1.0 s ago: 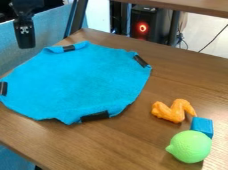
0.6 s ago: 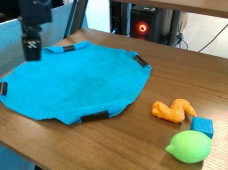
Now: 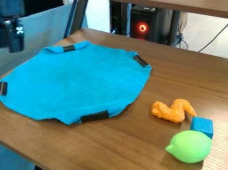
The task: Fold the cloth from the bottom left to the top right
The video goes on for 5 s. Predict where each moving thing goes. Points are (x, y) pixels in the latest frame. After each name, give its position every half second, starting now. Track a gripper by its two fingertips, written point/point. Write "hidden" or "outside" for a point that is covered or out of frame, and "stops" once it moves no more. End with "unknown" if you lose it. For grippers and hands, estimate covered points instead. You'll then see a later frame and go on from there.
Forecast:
blue cloth: (77, 82) (77, 82) (77, 82) (77, 82) (77, 82) (77, 82) (77, 82) (77, 82) (81, 82) (90, 81) (97, 78)
black robot gripper: (17, 52)/(1, 47) outside outside (5, 78)/(0, 82) (19, 80)/(0, 87) (20, 82)/(0, 89) (18, 88)/(0, 94) (10, 96)/(0, 97) (19, 84)/(14, 84) (50, 59)/(44, 59) (80, 49)/(73, 49)

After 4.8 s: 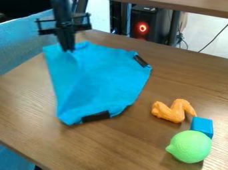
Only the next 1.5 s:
blue cloth: (95, 79) (100, 77) (106, 75) (110, 73)
black robot gripper: (72, 51)/(66, 51) (93, 44)/(84, 46) (114, 37)/(103, 40) (130, 32)/(117, 36)

